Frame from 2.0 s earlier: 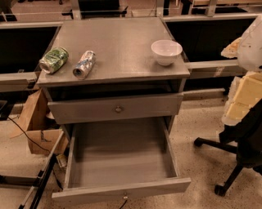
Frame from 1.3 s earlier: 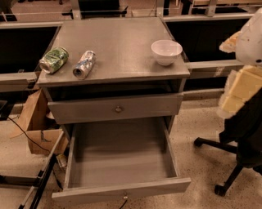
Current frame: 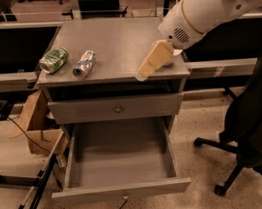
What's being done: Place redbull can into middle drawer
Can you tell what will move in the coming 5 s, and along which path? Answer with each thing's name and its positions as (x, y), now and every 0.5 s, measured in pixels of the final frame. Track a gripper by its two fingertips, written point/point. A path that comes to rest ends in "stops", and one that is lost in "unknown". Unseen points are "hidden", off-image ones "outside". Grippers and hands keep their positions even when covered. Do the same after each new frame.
robot gripper with yellow fingers: (140, 78)/(159, 28) (138, 78)/(155, 27) (121, 79)/(134, 27) (100, 83)/(111, 34) (91, 84)/(102, 39) (94, 82)/(107, 39) (97, 76)/(114, 39) (96, 72)/(113, 38) (91, 70)/(108, 39) (85, 72)/(101, 43) (79, 75)/(94, 46)

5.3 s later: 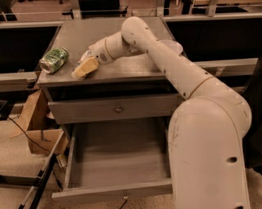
silver and blue Red Bull can: (84, 65) (87, 64) (90, 62) (94, 64) (99, 71) (115, 92) (136, 118) (140, 129) (140, 141) (136, 150) (129, 155)
robot gripper with yellow fingers: (75, 76)/(89, 49) (78, 75)/(91, 49) (81, 74)/(93, 50) (86, 76)/(96, 52) (92, 84)/(102, 58) (109, 109)/(117, 80) (129, 134)/(136, 107) (134, 144)/(140, 121) (134, 153)/(139, 133) (129, 160)/(134, 143) (120, 161)/(126, 149)

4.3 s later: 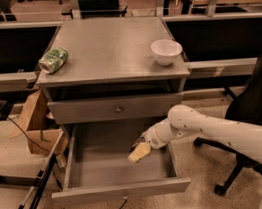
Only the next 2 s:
silver and blue Red Bull can: (139, 148) (131, 153) (126, 156) (123, 157) (123, 157)
robot gripper with yellow fingers: (131, 159)/(136, 142) (123, 161)/(129, 147) (118, 162)/(124, 150) (115, 163)/(121, 151) (115, 163)/(121, 151)

